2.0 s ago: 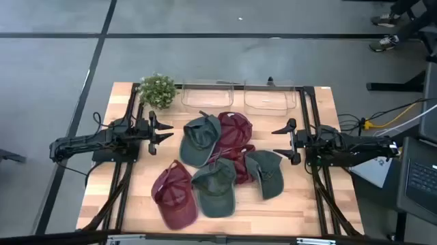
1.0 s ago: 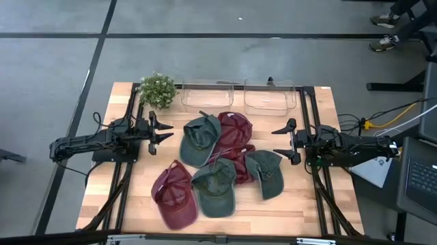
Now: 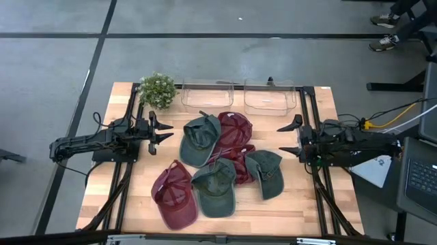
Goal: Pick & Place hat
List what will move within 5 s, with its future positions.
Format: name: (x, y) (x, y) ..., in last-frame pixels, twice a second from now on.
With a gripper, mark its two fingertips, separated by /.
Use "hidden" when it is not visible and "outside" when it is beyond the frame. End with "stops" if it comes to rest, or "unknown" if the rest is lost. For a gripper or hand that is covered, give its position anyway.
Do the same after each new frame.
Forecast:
robot's right gripper: (278, 150)/(276, 133) (269, 143)/(267, 124) (246, 154)/(240, 135) (238, 169)/(233, 152) (229, 141)/(232, 129) (233, 120)/(236, 105) (231, 123)/(233, 107) (234, 117)/(240, 103) (234, 121)/(238, 110) (236, 118)/(237, 117) (237, 108)/(237, 108)

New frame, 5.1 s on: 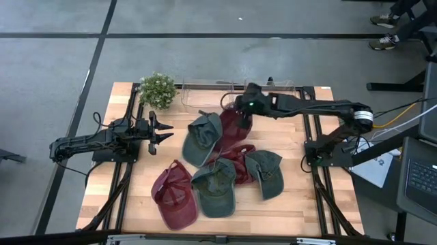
maroon baseball cap: (233, 127) (236, 103) (229, 107) (226, 107) (219, 114) (215, 122) (213, 128) (214, 131) (213, 132) (208, 128) (195, 131)
green baseball cap: (203, 138) (216, 138) stops
robot's left gripper: (174, 128)/(174, 134) (174, 128)/(174, 134) (174, 128)/(174, 134) (171, 122)/(171, 124) (165, 115)/(163, 121) (180, 102)/(182, 118) (200, 104)/(200, 120) (206, 115)/(204, 130) (206, 122)/(205, 124) (188, 117)/(188, 119) (178, 126)/(178, 127)
robot's right gripper: (237, 104)/(237, 104) (235, 88)/(235, 87) (231, 89)/(231, 88) (229, 85)/(229, 84) (219, 95)/(219, 94) (214, 99)/(214, 98) (214, 109)/(213, 109) (214, 110)/(214, 110) (214, 111)/(213, 111) (213, 106)/(212, 105) (207, 107)/(207, 106)

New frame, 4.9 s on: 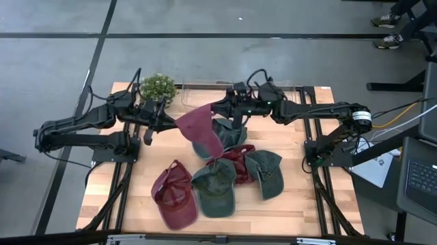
maroon baseball cap: (201, 129) (174, 140) (179, 135) (192, 115) (199, 109) (202, 110) (202, 113) (203, 121) (206, 130) (207, 133) (208, 139)
robot's left gripper: (180, 125)/(179, 126) (174, 135)/(174, 135) (178, 118)/(178, 118) (185, 98)/(185, 98) (198, 94)/(198, 94) (204, 106)/(204, 106) (204, 107)/(204, 108) (202, 114)/(200, 118) (193, 113)/(191, 125) (197, 110)/(198, 121) (202, 118)/(202, 129)
robot's right gripper: (208, 106)/(207, 105) (208, 110)/(207, 107) (206, 108)/(208, 100) (207, 109)/(211, 97) (205, 113)/(209, 98) (202, 113)/(206, 98) (203, 112)/(204, 106) (204, 116)/(204, 116) (207, 126)/(207, 126) (207, 126)/(207, 126) (206, 134)/(206, 134)

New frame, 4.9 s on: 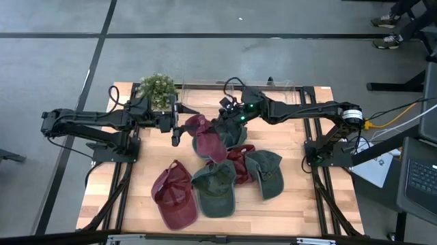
maroon baseball cap: (208, 137) (208, 144) (210, 145) (204, 139) (187, 123) (192, 123) (197, 117) (202, 112) (206, 109) (208, 107) (209, 104)
robot's left gripper: (201, 115)/(201, 126) (205, 124)/(204, 134) (204, 128)/(204, 129) (198, 118)/(198, 118) (187, 106)/(187, 106) (186, 102)/(186, 102) (191, 98)/(191, 98) (197, 92)/(197, 92) (198, 92)/(198, 92) (200, 89)/(200, 89) (208, 85)/(208, 85)
robot's right gripper: (206, 132)/(206, 132) (206, 136)/(206, 136) (207, 137)/(207, 137) (206, 135)/(205, 134) (208, 121)/(207, 118) (204, 104)/(206, 99) (209, 92)/(212, 87) (207, 100)/(210, 94) (206, 102)/(212, 91) stops

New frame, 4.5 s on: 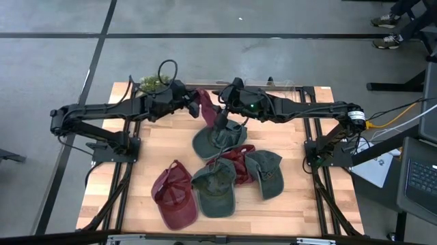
maroon baseball cap: (208, 107) (209, 104) (211, 100) (212, 97) (212, 100) (236, 91) (256, 84) (260, 90) (264, 96) stops
robot's left gripper: (200, 89)/(200, 89) (208, 85)/(208, 85) (208, 87)/(208, 88) (207, 89)/(208, 90) (205, 86)/(210, 95) (200, 82)/(206, 91) stops
robot's right gripper: (207, 103)/(212, 92) (208, 101)/(214, 91) (213, 94)/(219, 86) (216, 90)/(216, 90) (222, 90)/(222, 90) (245, 81)/(245, 81) (267, 75)/(267, 75) (276, 82)/(276, 82) (276, 89)/(276, 89) (276, 89)/(276, 89) (275, 93)/(275, 93)

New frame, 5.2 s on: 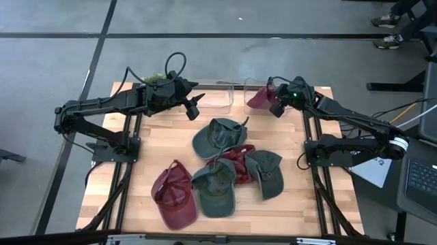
robot's right gripper: (276, 92)/(276, 92) (275, 95)/(275, 95) (276, 97)/(276, 96) (275, 98)/(276, 98) (277, 100)/(277, 100) (282, 96)/(285, 94) (279, 100)/(287, 94) (277, 99)/(286, 92) stops

